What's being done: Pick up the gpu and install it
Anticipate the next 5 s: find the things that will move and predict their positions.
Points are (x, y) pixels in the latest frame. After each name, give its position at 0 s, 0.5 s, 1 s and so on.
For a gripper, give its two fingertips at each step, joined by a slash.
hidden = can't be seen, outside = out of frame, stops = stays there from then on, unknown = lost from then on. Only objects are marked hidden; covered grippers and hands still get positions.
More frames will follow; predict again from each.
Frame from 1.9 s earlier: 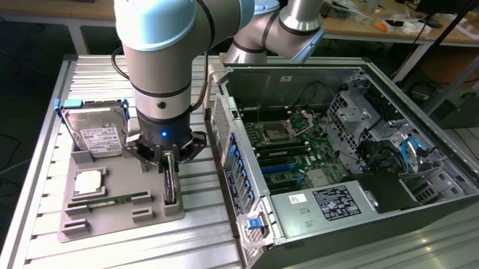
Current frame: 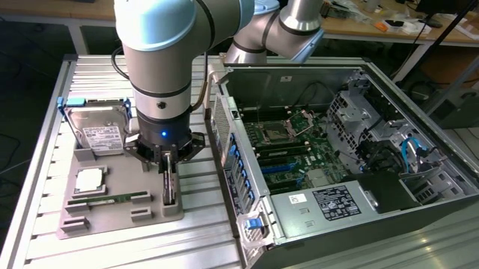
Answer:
graphics card: (169, 179) (169, 179) (169, 179) (169, 179) (169, 177) (169, 172) (168, 167) (168, 161) (167, 156) (167, 152) (167, 151)
gripper: (175, 169)/(166, 170) (175, 169)/(166, 170) (175, 169)/(166, 170) (175, 169)/(166, 170) (175, 169)/(166, 170) (175, 163)/(165, 164) (174, 157)/(164, 157) (174, 152)/(164, 152) (174, 148)/(163, 149) (173, 143)/(163, 143) (173, 142)/(163, 143)

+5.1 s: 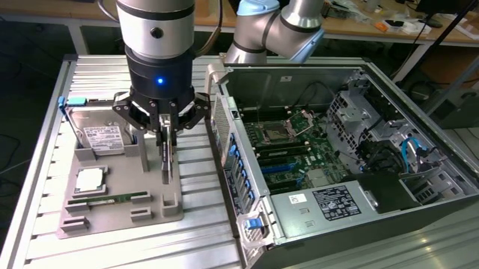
graphics card: (167, 150) (166, 148) (166, 145) (166, 142) (166, 142) (166, 141) (165, 140) (165, 138) (165, 135) (165, 132) (165, 130)
gripper: (173, 142)/(163, 143) (173, 141)/(162, 141) (173, 137)/(162, 138) (173, 134)/(162, 135) (173, 134)/(162, 135) (173, 134)/(162, 135) (173, 133)/(162, 134) (173, 130)/(161, 130) (172, 126)/(161, 127) (172, 125)/(161, 126) (172, 121)/(160, 122)

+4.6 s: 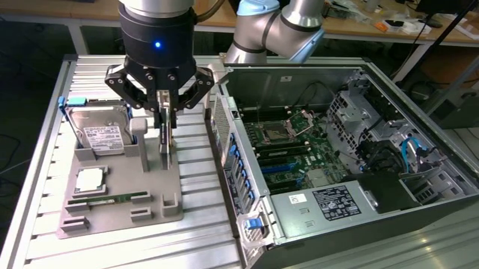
graphics card: (165, 132) (165, 130) (165, 129) (165, 128) (165, 126) (165, 126) (164, 116) (164, 109) stops
gripper: (172, 124)/(161, 125) (172, 121)/(160, 121) (172, 120)/(160, 120) (172, 120)/(160, 120) (172, 120)/(160, 120) (172, 119)/(160, 119) (172, 110)/(159, 110) (171, 103)/(159, 103) stops

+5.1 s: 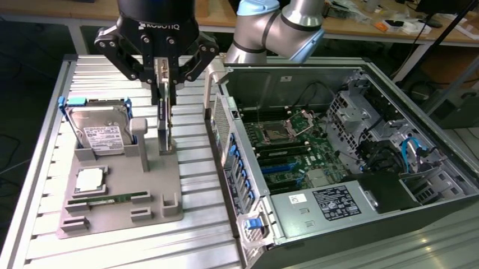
graphics card: (164, 108) (164, 107) (164, 104) (165, 102) (165, 99) (165, 98) stops
gripper: (171, 102)/(159, 102) (172, 101)/(159, 101) (172, 100)/(159, 100) (172, 96)/(159, 96) (172, 95)/(159, 95) (172, 93)/(159, 93) stops

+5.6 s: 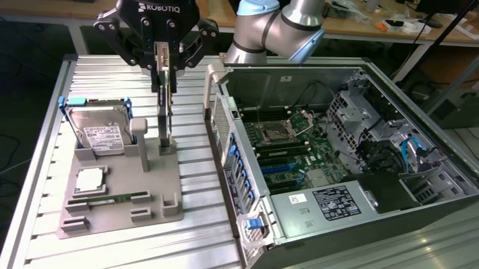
graphics card: (164, 94) (164, 92) (164, 91) (163, 89) (163, 87) (163, 85) (163, 84) (163, 82) stops
gripper: (172, 89)/(159, 89) (171, 88)/(158, 88) (171, 87)/(158, 87) (171, 85)/(158, 85) (171, 83)/(158, 83) (171, 81)/(158, 81) (171, 80)/(158, 80) stops

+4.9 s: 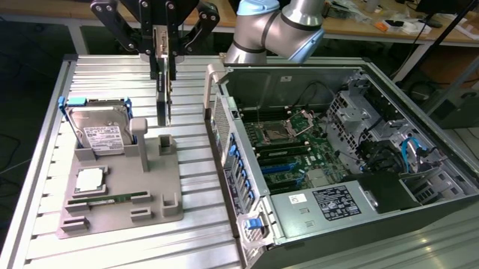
graphics card: (163, 80) (163, 78) (162, 76) (165, 76) (166, 76) (167, 76) (168, 76) (168, 76) (170, 76) (173, 76) (174, 76)
gripper: (171, 77)/(157, 76) (171, 74)/(157, 74) (170, 74)/(157, 73) (172, 73)/(158, 73) (174, 73)/(160, 73) (175, 73)/(161, 73) (175, 73)/(162, 73) (175, 73)/(162, 73) (177, 73)/(164, 73) (180, 73)/(167, 73) (182, 73)/(169, 73)

